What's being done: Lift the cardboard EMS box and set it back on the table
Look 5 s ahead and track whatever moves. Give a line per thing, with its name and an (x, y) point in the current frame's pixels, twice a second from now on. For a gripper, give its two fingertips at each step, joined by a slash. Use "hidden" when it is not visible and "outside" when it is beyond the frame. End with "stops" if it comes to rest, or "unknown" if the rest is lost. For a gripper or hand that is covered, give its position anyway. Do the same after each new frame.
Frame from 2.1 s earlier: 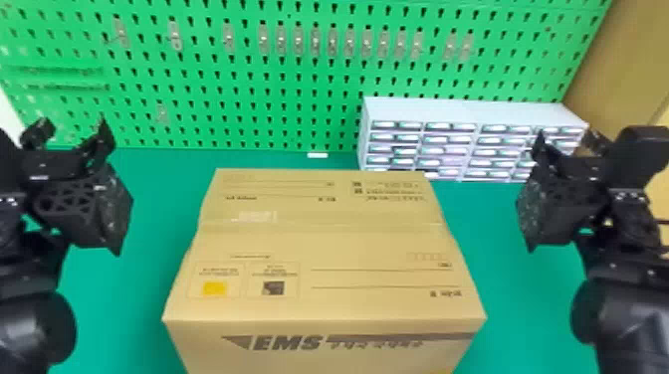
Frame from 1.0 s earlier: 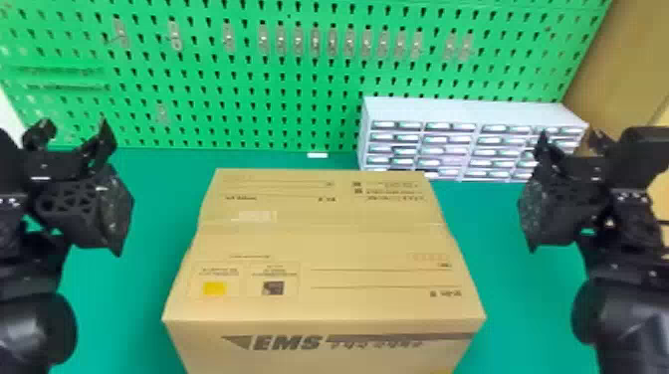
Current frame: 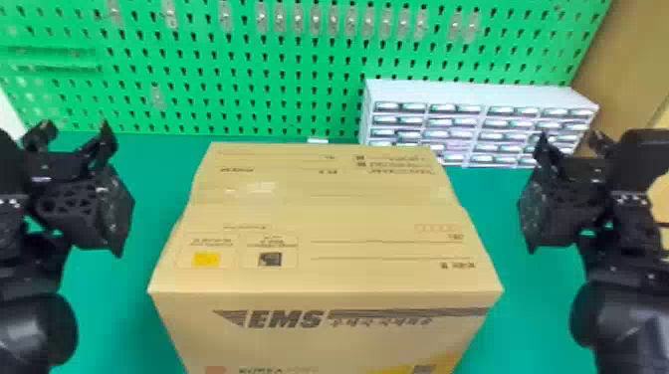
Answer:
cardboard EMS box: (324, 262) (325, 252) (326, 250) (326, 250) (326, 250) (324, 249) (314, 248) (304, 246) (304, 245) (308, 245) (305, 235)
left gripper: (49, 122)/(106, 121) (49, 122)/(106, 121) (49, 122)/(106, 121) (59, 138)/(111, 138) (68, 145)/(119, 145) (77, 151)/(127, 151) (88, 150)/(138, 151) (98, 149)/(148, 150) (111, 149)/(159, 150) (119, 149)/(167, 150) (113, 137)/(161, 138)
right gripper: (542, 133)/(592, 131) (542, 132)/(592, 131) (542, 131)/(592, 131) (531, 146)/(580, 145) (525, 164)/(573, 167) (515, 177)/(560, 183) (484, 171)/(528, 176) (454, 166)/(497, 170) (446, 163)/(487, 167) (449, 164)/(491, 167) (449, 149)/(491, 152)

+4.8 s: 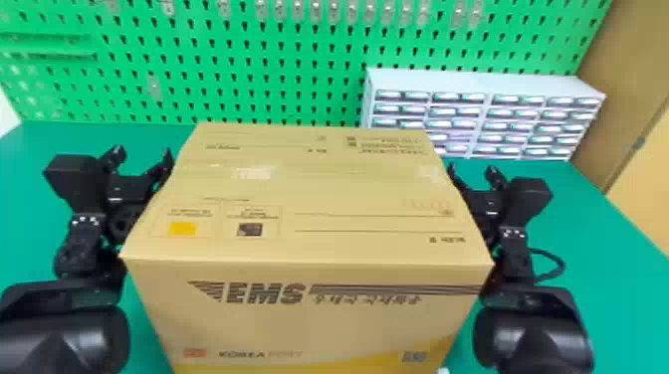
cardboard EMS box: (308, 244) (301, 222) (296, 211) (296, 209) (296, 209) (296, 208) (297, 213) (299, 228) (301, 246) (302, 253) (310, 255)
left gripper: (120, 147)/(168, 148) (103, 121)/(151, 121) (91, 108)/(144, 106) (89, 106)/(143, 103) (89, 105)/(143, 103) (89, 105)/(143, 103) (91, 109)/(145, 108) (99, 126)/(150, 126) (107, 152)/(156, 152) (105, 159)/(153, 159) (84, 159)/(134, 159)
right gripper: (450, 163)/(491, 167) (448, 128)/(490, 130) (447, 113)/(492, 113) (448, 111)/(493, 111) (449, 110)/(494, 110) (449, 110)/(494, 109) (450, 116)/(494, 115) (448, 137)/(491, 137) (441, 165)/(483, 166) (441, 174)/(483, 176) (477, 175)/(521, 178)

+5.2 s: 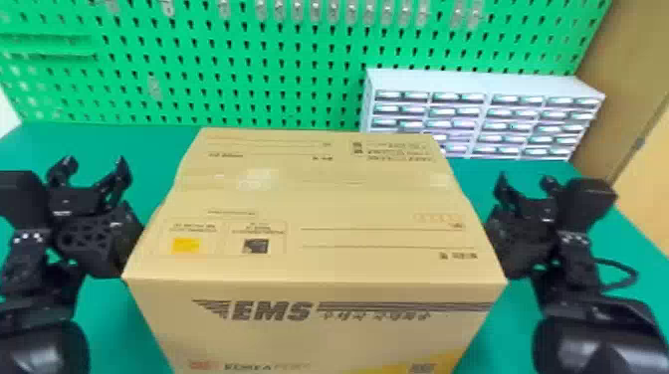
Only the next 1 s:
left gripper: (72, 158)/(122, 158) (49, 156)/(102, 155) (47, 156)/(102, 155)
right gripper: (501, 174)/(546, 178) (545, 183)/(593, 188) (539, 180)/(587, 185)

